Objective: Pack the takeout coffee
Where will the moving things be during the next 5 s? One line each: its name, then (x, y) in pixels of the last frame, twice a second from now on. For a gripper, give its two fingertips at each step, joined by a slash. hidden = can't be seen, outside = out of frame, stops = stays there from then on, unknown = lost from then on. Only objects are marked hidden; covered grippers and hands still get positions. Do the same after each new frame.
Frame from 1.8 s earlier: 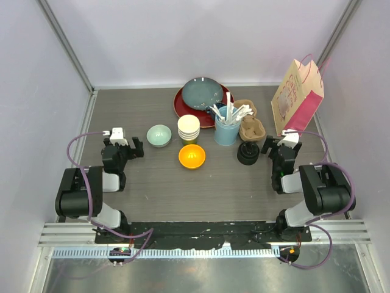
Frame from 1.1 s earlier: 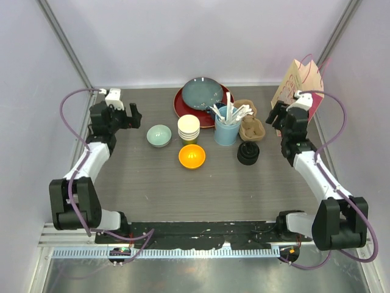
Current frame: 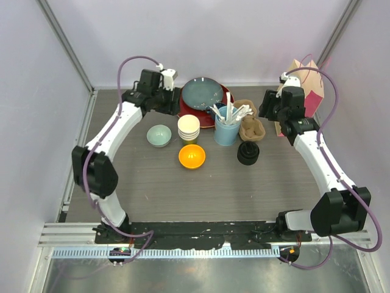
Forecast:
green paper cup: (189, 129) (189, 129) (189, 129) (189, 129) (189, 128) (190, 128) (191, 126) (192, 120) (183, 99) (171, 136) (163, 167)
robot's left gripper: (169, 108)/(180, 111) (179, 111)/(188, 113) (181, 114)/(185, 115) (181, 114)/(185, 116) (182, 116)/(184, 117) (183, 117)/(183, 117) (184, 117)/(184, 117) (185, 113)/(185, 113) (174, 88)/(174, 88) (159, 97)/(160, 97) (155, 159)/(155, 159)
robot's right gripper: (261, 108)/(274, 110) (261, 111)/(274, 112) (260, 112)/(273, 113) (260, 112)/(273, 113) (260, 113)/(273, 113) (259, 114)/(272, 114) (258, 114)/(271, 114) (257, 114)/(270, 115) (257, 115)/(270, 116) (255, 116)/(268, 116) (248, 115)/(261, 114)

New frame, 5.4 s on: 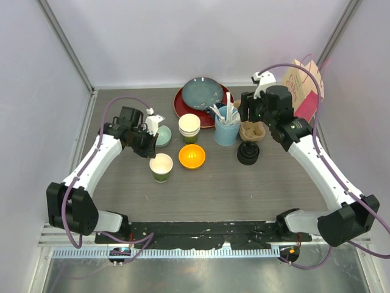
robot's left gripper: (155, 156)/(155, 156) (148, 150)/(157, 155) (129, 135)/(145, 139) (127, 136)/(144, 139) (128, 136)/(144, 139) (128, 137)/(145, 140) stops
robot's right gripper: (239, 109)/(252, 106) (196, 114)/(206, 104) (179, 130)/(186, 120) (182, 130)/(186, 124) (184, 129)/(186, 127) (185, 130)/(186, 129) (187, 130)/(187, 130) (188, 127)/(189, 127) stops

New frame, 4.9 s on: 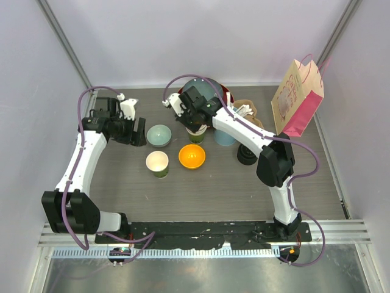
green paper cup: (196, 128) (195, 126) (192, 128) (189, 128) (190, 128) (190, 119) (190, 105) (197, 159) (202, 171) stops
stack of green paper cups: (196, 130) (194, 131) (191, 132) (188, 131) (189, 130) stops
robot's left gripper: (130, 139)/(146, 143) (131, 139)/(147, 143) (156, 122)/(165, 122) (174, 128)/(182, 125) (176, 127)/(183, 124) (176, 129)/(182, 126) (170, 120)/(178, 118) (145, 114)/(159, 113) (141, 134)/(155, 135) stops
robot's right gripper: (190, 128)/(190, 128) (190, 125)/(190, 125) (188, 127)/(188, 127) (186, 126)/(186, 126) (186, 126)/(186, 126) (186, 125)/(186, 125) (190, 104)/(190, 104) (194, 161)/(194, 161) (202, 182)/(202, 182) (199, 186)/(201, 174) (230, 136)/(238, 132)

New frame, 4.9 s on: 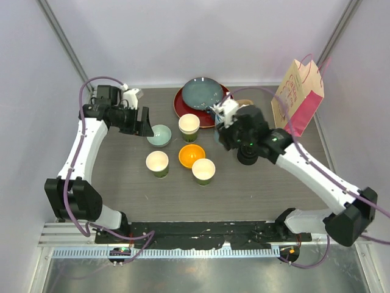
black cup lid: (249, 150) (249, 150) (249, 150) (249, 150) (248, 150) (248, 151) (247, 153) (246, 153) (245, 153) (246, 151) (236, 151)
robot's right gripper: (219, 141)/(227, 134) (253, 136)/(263, 135) (251, 134)/(255, 124) (248, 145)/(249, 137) (248, 144)/(249, 137) (248, 145)/(249, 139) (246, 149)/(246, 144) (244, 147)/(244, 145) (245, 145)/(245, 144) (246, 143)/(246, 142) (241, 142)/(242, 141)

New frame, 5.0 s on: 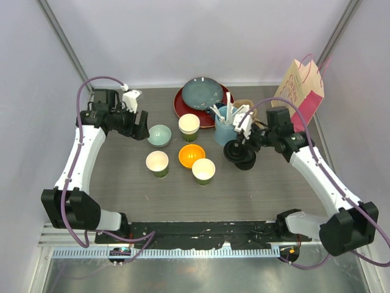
black cup lid: (235, 151) (214, 158) (203, 165) (204, 168) stops
robot's left gripper: (134, 129)/(149, 135) (137, 130)/(151, 135) (137, 131)/(151, 135) (137, 130)/(151, 135) (138, 130)/(152, 135) (147, 133)/(161, 140) (167, 145)/(177, 152) (179, 160)/(186, 162) (184, 164)/(190, 165) (188, 173)/(193, 174) (193, 176)/(195, 176)
robot's right gripper: (237, 142)/(238, 141) (208, 152)/(208, 151) (206, 157)/(207, 156) (207, 159)/(207, 158) (206, 161)/(207, 160) (206, 163)/(208, 159) (204, 170)/(205, 162) (202, 178)/(203, 172) stops

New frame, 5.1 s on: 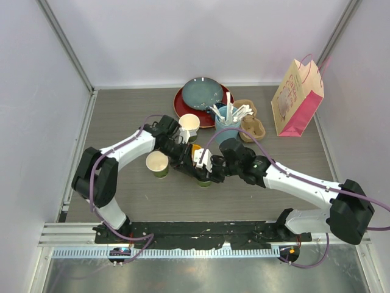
robot's left gripper: (194, 176)/(195, 176) (194, 176)/(196, 175) (192, 167)/(195, 168) (190, 162)/(195, 163) (193, 163)/(199, 165) (194, 165)/(200, 167) (195, 168)/(200, 170) (195, 169)/(199, 171) (193, 169)/(198, 171) (191, 166)/(197, 169) (191, 160)/(197, 164)
robot's right gripper: (202, 177)/(202, 173) (202, 178)/(203, 172) (202, 180)/(203, 171) (198, 169)/(202, 160) (214, 163)/(221, 161) (213, 166)/(219, 165) (210, 169)/(215, 169) (213, 169)/(215, 169) (211, 165)/(213, 165) (209, 163)/(211, 161) (205, 165)/(212, 160)

